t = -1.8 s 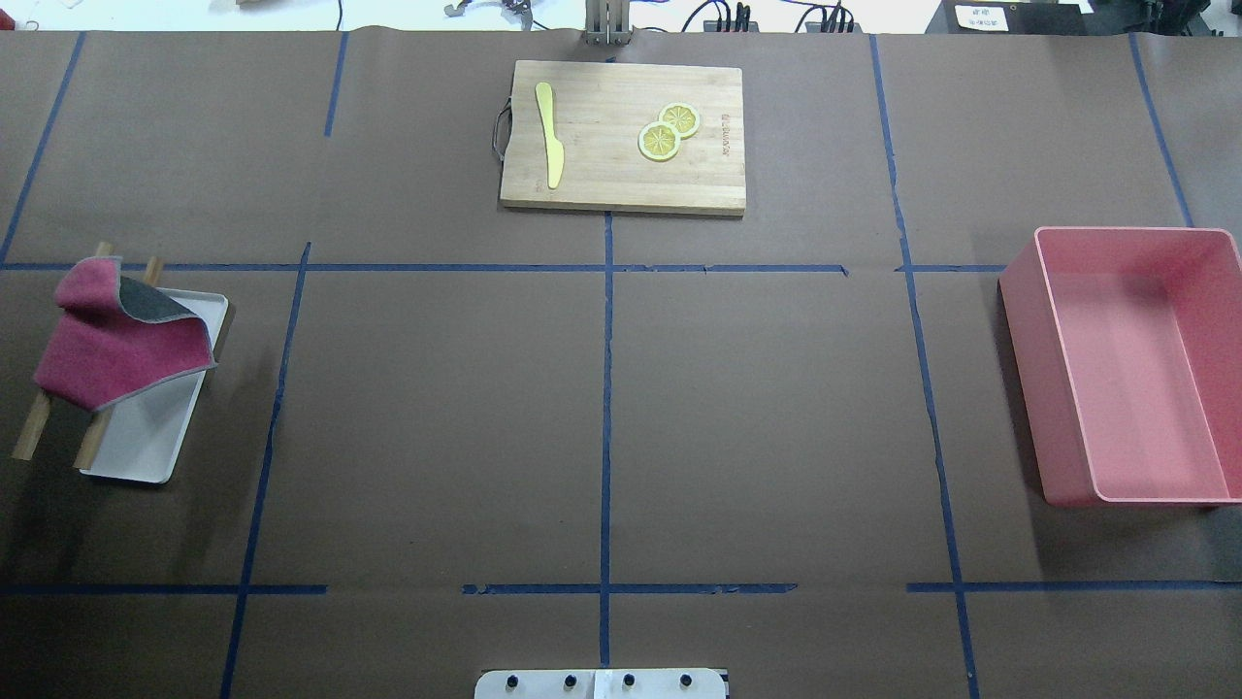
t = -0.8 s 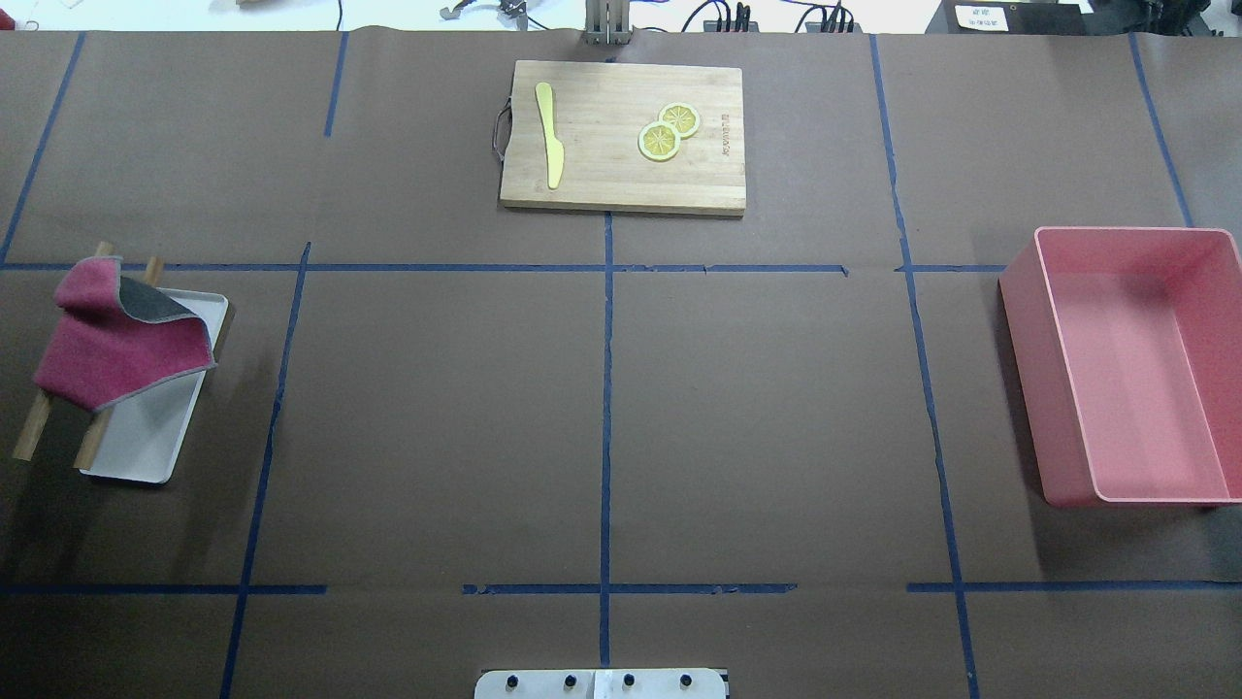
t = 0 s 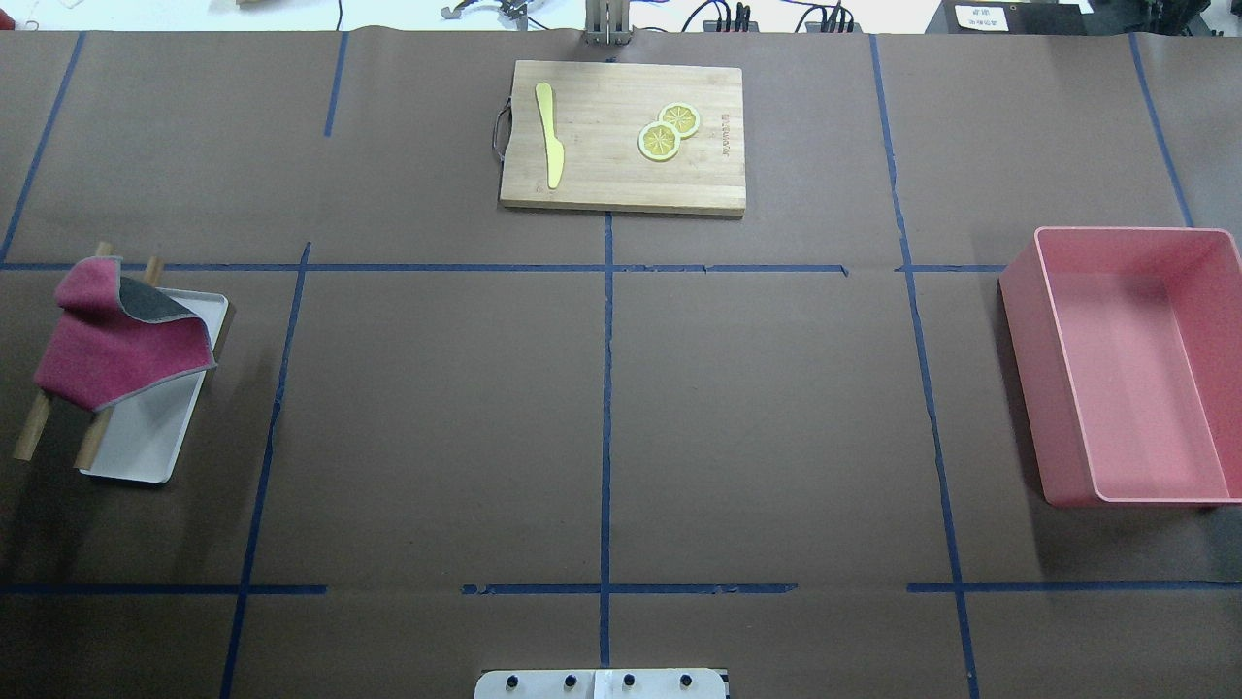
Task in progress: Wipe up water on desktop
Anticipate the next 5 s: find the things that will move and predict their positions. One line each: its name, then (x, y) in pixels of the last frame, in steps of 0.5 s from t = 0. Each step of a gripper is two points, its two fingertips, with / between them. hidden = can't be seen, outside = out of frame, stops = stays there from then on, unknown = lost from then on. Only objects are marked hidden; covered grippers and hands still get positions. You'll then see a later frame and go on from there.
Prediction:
robot's left gripper: outside outside outside/(17, 257) outside/(53, 274) (29, 295)/(89, 294) (37, 301)/(96, 300) (46, 299)/(100, 298) (60, 300)/(95, 299) (58, 299)/(90, 297) (60, 297)/(87, 296) (52, 283)/(54, 282)

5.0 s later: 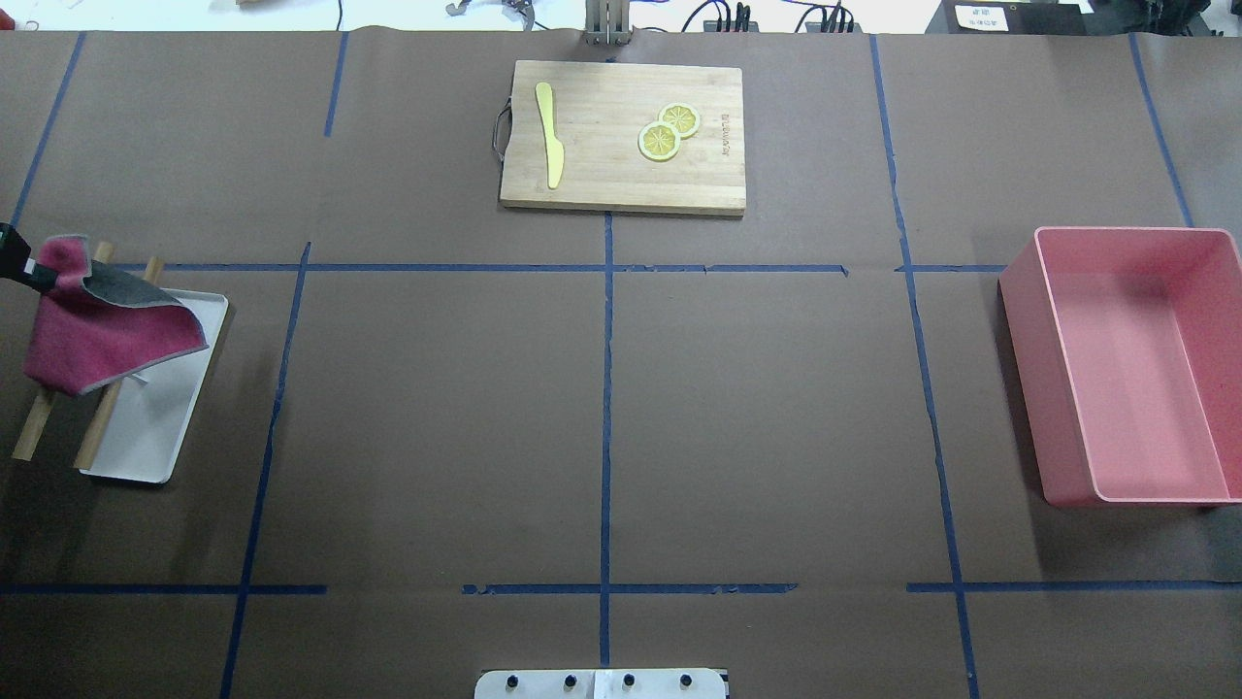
magenta cloth: (105, 320) (68, 267) (93, 167) (193, 129) (319, 155) (401, 182) (471, 232) (530, 283) (557, 310) (569, 324) (573, 326)
robot's left gripper: (49, 281)/(51, 281) (9, 234)/(12, 233) (21, 110)/(24, 109) (134, 69)/(137, 67) (272, 104)/(275, 102) (366, 134)/(369, 131) (440, 184)/(442, 182) (499, 239)/(502, 236) (543, 274)/(546, 272) (552, 287)/(555, 284) (553, 292)/(555, 290)
robot's right gripper: outside outside outside (1063, 157)/(1122, 137) (815, 149)/(879, 134) (618, 260)/(690, 226) (560, 331)/(633, 286) (548, 355)/(619, 307) (545, 361)/(617, 313) (542, 368)/(614, 319) (555, 354)/(588, 332)

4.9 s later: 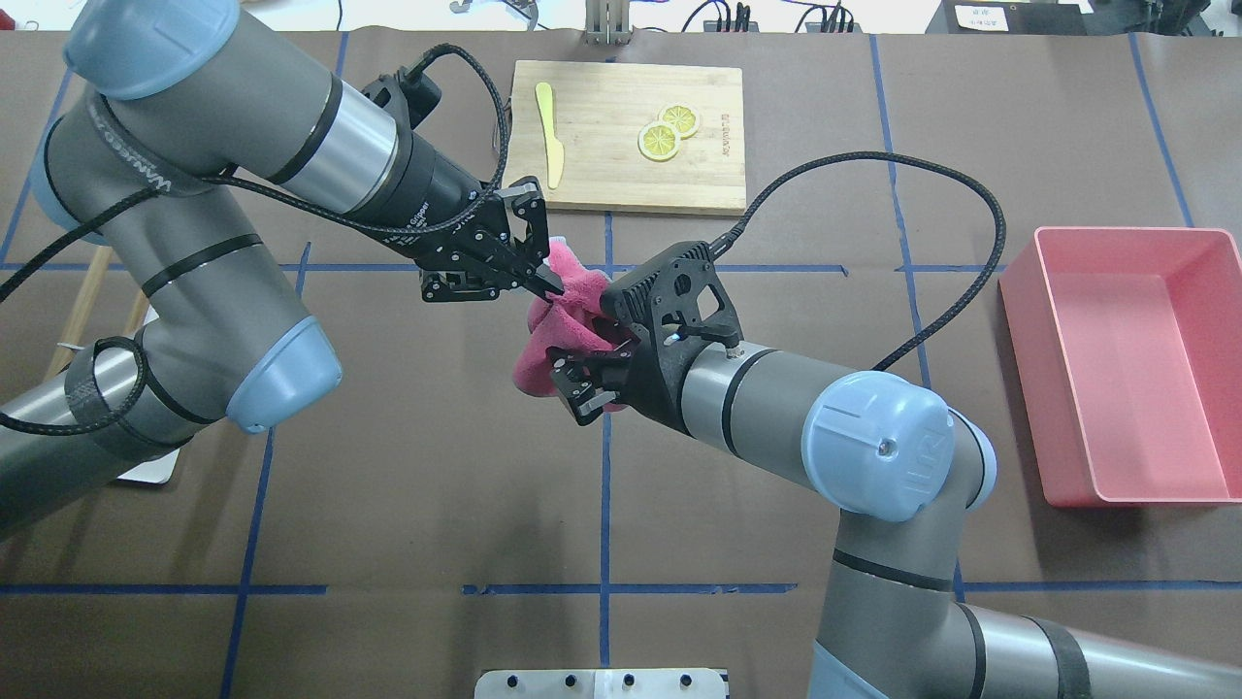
magenta cloth: (572, 326) (576, 326) (578, 335) (582, 340) (624, 360) (724, 398) (797, 390) (795, 435) (780, 467) (793, 434) (850, 351)
robot's left gripper: (553, 291)/(556, 289) (552, 293)/(555, 291) (531, 305)/(568, 275) (494, 301)/(566, 242) (403, 231)/(471, 165) (253, 128)/(315, 59) (84, 79)/(172, 48) outside/(63, 163) outside/(26, 213) outside/(17, 225) outside/(12, 229)
robot's right gripper: (550, 359)/(596, 328) (568, 343)/(571, 341) (569, 343)/(571, 341) (572, 342)/(575, 340) (604, 350)/(606, 349) (711, 398)/(714, 397) (796, 377)/(799, 376) (796, 417)/(798, 416) (787, 453)/(790, 452) (811, 422)/(813, 421) (886, 320)/(888, 320)

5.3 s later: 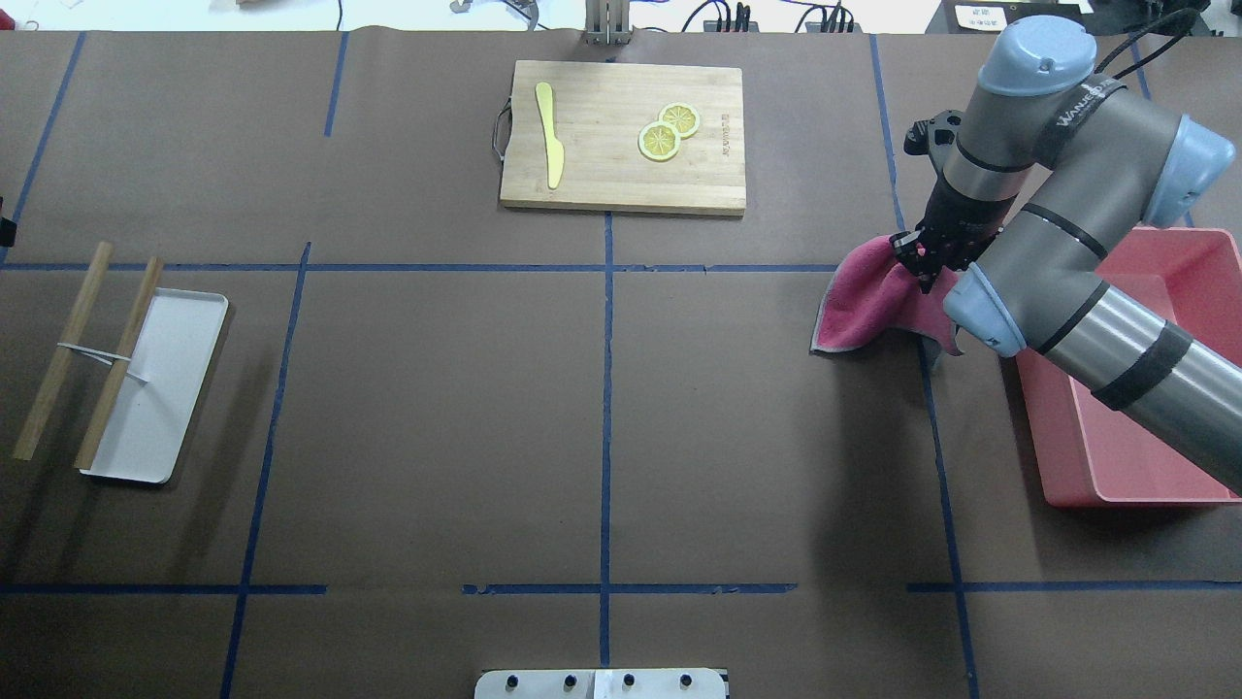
magenta cloth: (885, 299) (828, 359) (785, 415) (751, 468) (765, 433) (814, 361) (915, 313) (1041, 276) (1143, 266) (1210, 287) (1181, 291)
robot's right gripper: (922, 293)/(924, 293) (868, 349)/(870, 349) (785, 471)/(788, 470) (760, 528)/(762, 528) (802, 442)/(804, 441) (850, 366)/(853, 366) (883, 280)/(885, 280) (1002, 234)/(1005, 234) outside outside outside

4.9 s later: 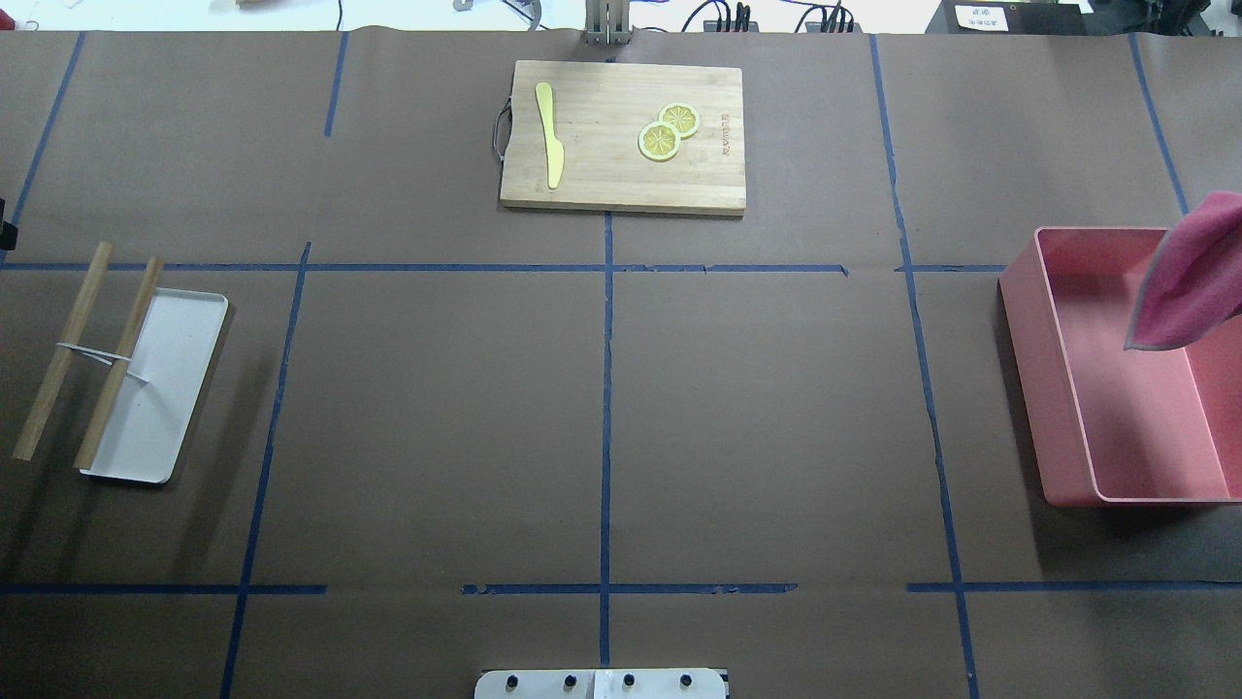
magenta cloth: (1193, 278) (1134, 338) (1127, 346) stops
robot's left gripper: outside/(8, 239) outside/(8, 240) outside outside outside outside stops

